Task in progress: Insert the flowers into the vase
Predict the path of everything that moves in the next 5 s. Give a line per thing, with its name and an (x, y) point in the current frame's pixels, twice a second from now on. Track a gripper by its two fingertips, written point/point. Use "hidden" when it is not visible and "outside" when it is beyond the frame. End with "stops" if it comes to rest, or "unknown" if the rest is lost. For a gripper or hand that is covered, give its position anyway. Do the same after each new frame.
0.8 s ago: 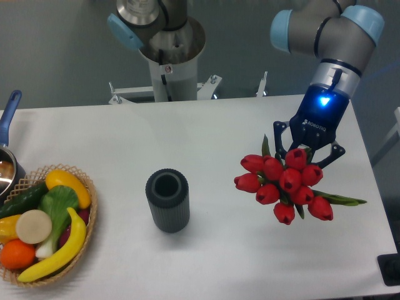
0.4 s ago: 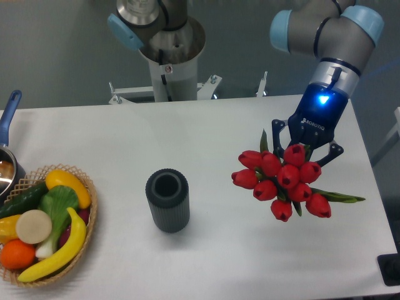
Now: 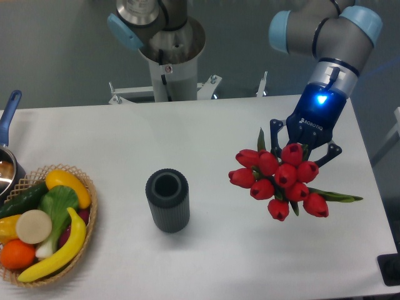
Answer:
red tulip bouquet: (283, 180) (252, 168) (198, 136) (159, 118) (148, 126) (149, 142) (153, 155) (161, 166) (170, 174) (173, 179) (174, 181)
gripper: (292, 184)/(277, 177) (265, 184)/(250, 175) (211, 165)/(198, 153) (161, 145)/(150, 133) (159, 157)/(149, 145) (157, 167)/(147, 155) (158, 173)/(148, 161) (170, 183)/(160, 171) (178, 187)/(167, 175) (187, 195)/(165, 171) (202, 196)/(173, 168)

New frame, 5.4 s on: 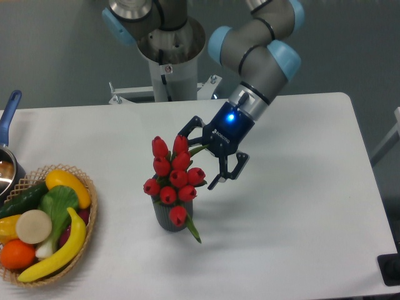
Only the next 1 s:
gripper: (211, 188)/(181, 163) (231, 169)/(197, 149) (321, 137)/(278, 130)

